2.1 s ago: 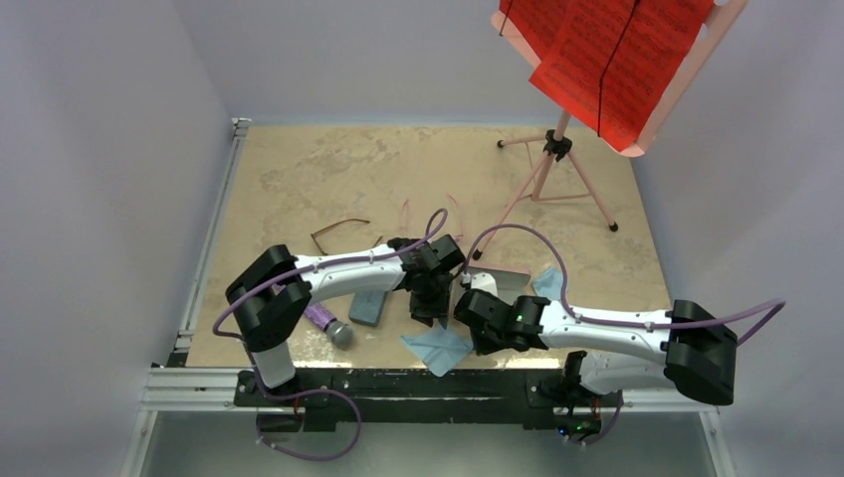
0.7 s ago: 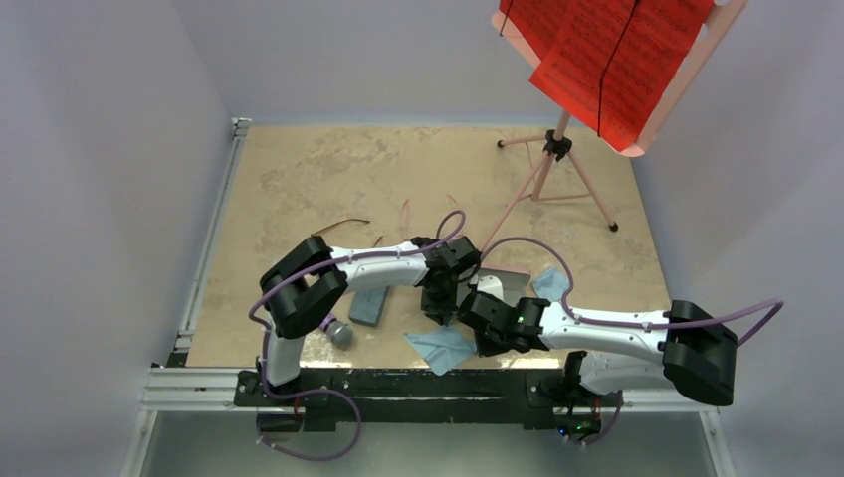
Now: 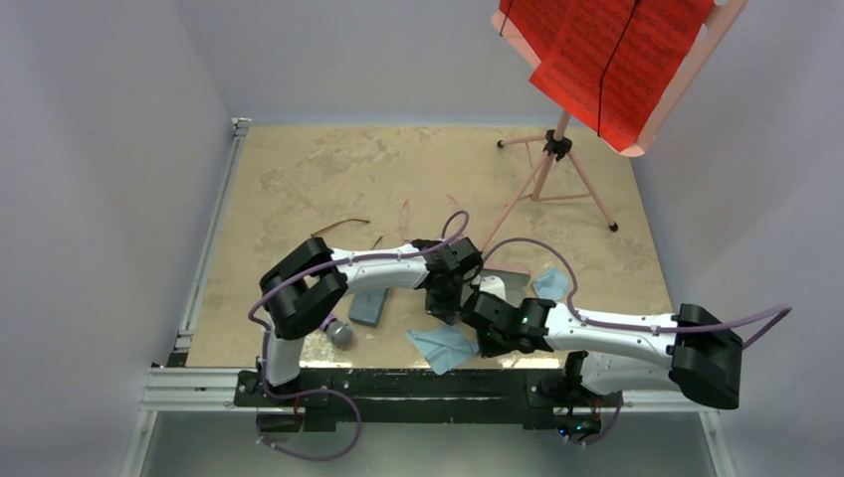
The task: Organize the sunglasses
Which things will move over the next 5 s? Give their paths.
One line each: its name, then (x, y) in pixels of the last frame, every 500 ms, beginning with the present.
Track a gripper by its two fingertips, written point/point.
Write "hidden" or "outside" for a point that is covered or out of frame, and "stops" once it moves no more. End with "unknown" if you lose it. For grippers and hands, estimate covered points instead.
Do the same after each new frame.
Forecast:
robot's left gripper: (451, 323)/(451, 323) (440, 318)/(441, 318) (444, 326)/(457, 329) (445, 320)/(457, 322) (445, 322)/(452, 324) (446, 323)/(448, 324) (443, 323)/(443, 323) (436, 313)/(443, 315) (438, 323)/(455, 329) stops
robot's right gripper: (483, 347)/(483, 347) (469, 338)/(469, 338) (477, 350)/(477, 350) (477, 351)/(477, 351) (476, 352)/(476, 352) (477, 352)/(477, 352) (476, 351)/(476, 351) (460, 337)/(460, 337) (482, 348)/(482, 348) stops

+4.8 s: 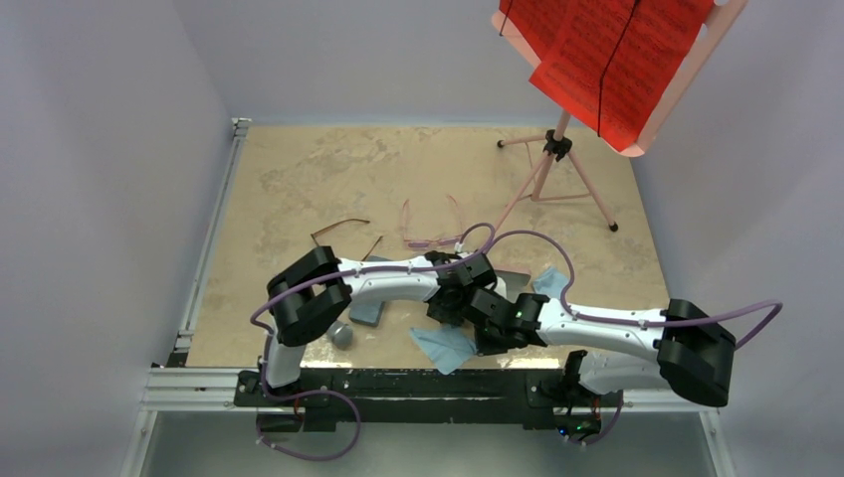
robot's left gripper: (443, 321)/(454, 325) (444, 323)/(453, 326) (450, 326)/(452, 326) (449, 323)/(449, 323) (433, 313)/(433, 313) (415, 318)/(415, 318) (408, 331)/(425, 334) (427, 349)/(439, 352) (421, 355)/(432, 358) (425, 358)/(427, 358) (418, 353)/(418, 353)
robot's right gripper: (481, 349)/(481, 349) (482, 352)/(482, 352) (484, 355)/(484, 355) (482, 355)/(482, 355) (446, 326)/(446, 326) (446, 337)/(446, 337) (450, 323)/(450, 323) (455, 318)/(455, 318) stops

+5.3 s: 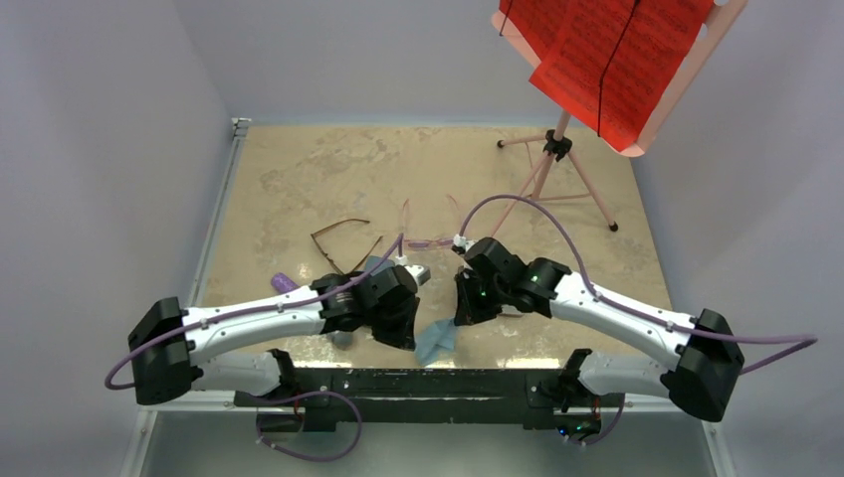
robot's left gripper: (413, 347)/(413, 347) (399, 353)/(399, 353) (404, 318)/(404, 318) (411, 306)/(411, 306) (417, 325)/(417, 325) (411, 336)/(411, 336) (409, 340)/(409, 340) (408, 344)/(408, 344) (402, 342)/(418, 350) (398, 336)/(418, 340) (407, 328)/(416, 328)
robot's right gripper: (457, 322)/(457, 322) (456, 345)/(456, 345) (453, 319)/(453, 319) (456, 298)/(456, 298) (457, 318)/(457, 318) (459, 328)/(459, 328) (461, 332)/(461, 332) (461, 333)/(461, 333) (457, 345)/(475, 338) (456, 328)/(474, 328) (455, 323)/(468, 323)

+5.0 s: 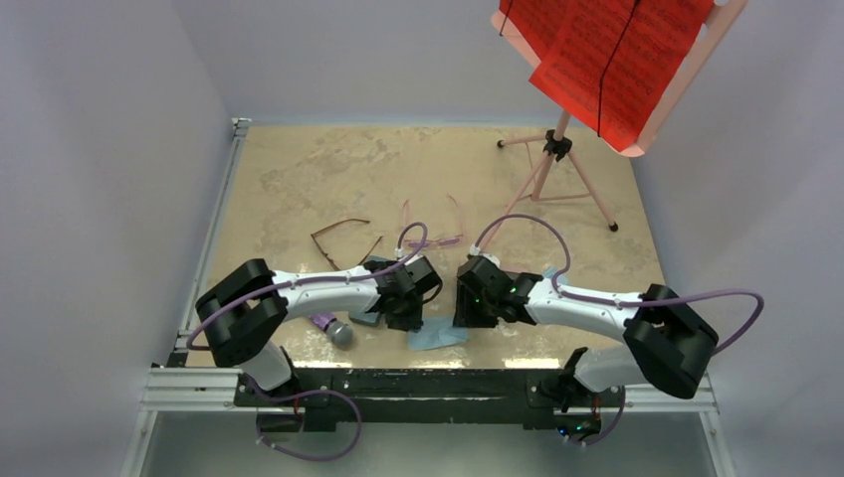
light blue cleaning cloth: (438, 333) (437, 333) (438, 333) (438, 333) (441, 330) (458, 311) (478, 299) stops
robot's left gripper: (407, 328)/(416, 328) (410, 326)/(412, 326) (412, 327)/(413, 327) (414, 326)/(414, 326) (418, 324)/(418, 324) (442, 302)/(442, 302) (459, 288)/(459, 288) stops
robot's right gripper: (455, 323)/(468, 323) (465, 319)/(467, 320) (459, 325)/(471, 324) (459, 331)/(467, 330) (464, 329)/(464, 329) (469, 310)/(469, 310) (492, 301)/(492, 301) (499, 298)/(499, 298) (502, 299)/(502, 299) (505, 300)/(505, 300) (507, 305)/(507, 305)

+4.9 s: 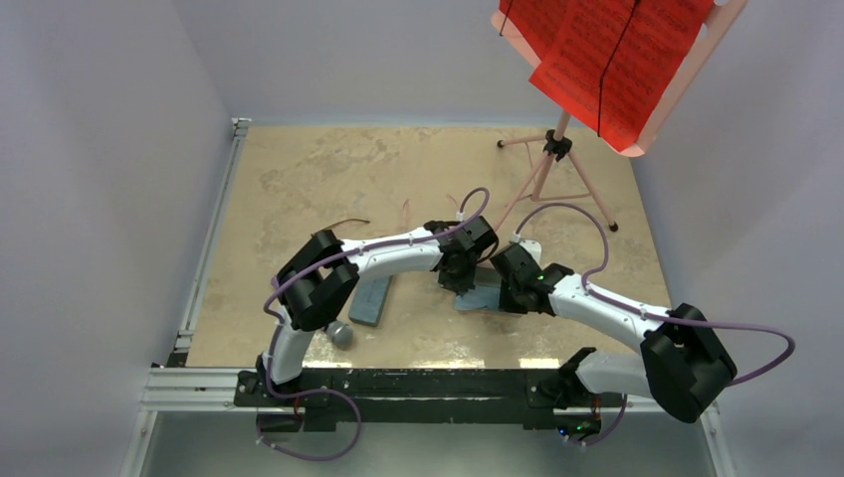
pink sunglasses: (433, 229) (433, 229) (433, 229) (433, 229) (433, 229) (433, 229) (433, 229) (433, 229) (431, 225) (426, 228) (419, 257)
robot's left gripper: (461, 292)/(462, 292) (463, 290)/(463, 290) (460, 289)/(467, 290) (455, 284)/(482, 289) (414, 298)/(448, 302) (395, 291)/(430, 292) (382, 258)/(418, 252) (389, 227)/(418, 218) (404, 231)/(410, 229) (395, 214)/(395, 214) (382, 261)/(382, 261)
robot's right gripper: (507, 305)/(507, 305) (510, 303)/(510, 303) (510, 303)/(517, 305) (495, 292)/(523, 298) (471, 297)/(498, 299) (471, 302)/(499, 305) (471, 290)/(502, 290) (485, 298)/(512, 296) (490, 301)/(518, 302) (491, 290)/(520, 292) (484, 255)/(516, 262)

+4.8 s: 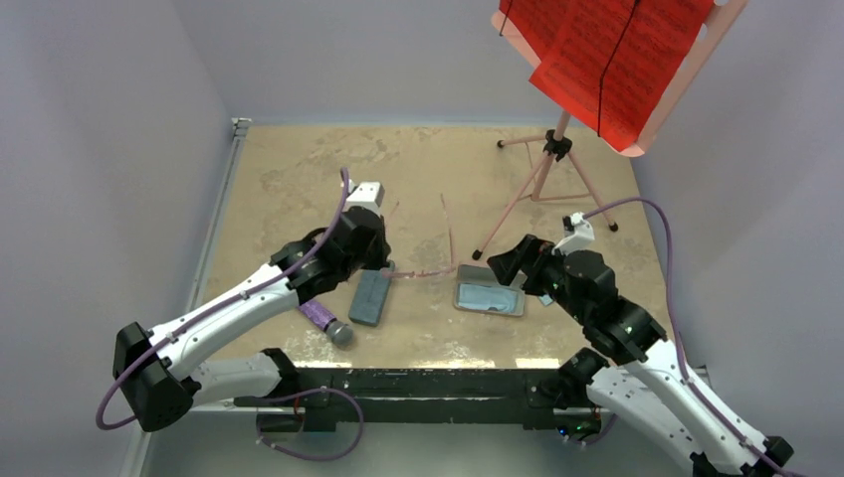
pink sunglasses: (419, 252) (419, 268) (419, 283) (421, 294) (422, 301) (422, 307) (421, 304) (418, 291) (430, 288) (441, 285) (447, 287)
robot's left gripper: (386, 247)/(387, 247) (383, 274)/(383, 274) (382, 279)/(382, 279) (390, 289)/(391, 289) (394, 295)/(394, 295) (395, 299)/(395, 299) (400, 293)/(400, 293) (386, 265)/(386, 265) (403, 257)/(403, 257) (432, 273)/(433, 273) (452, 288)/(452, 288)
robot's right gripper: (490, 259)/(521, 265) (453, 255)/(490, 259) (417, 275)/(453, 269) (417, 279)/(447, 267) (424, 283)/(434, 275) (414, 313)/(425, 296) (417, 299)/(438, 269) (448, 296)/(475, 285) (424, 290)/(448, 277) (427, 260)/(449, 256) (430, 256)/(454, 254)

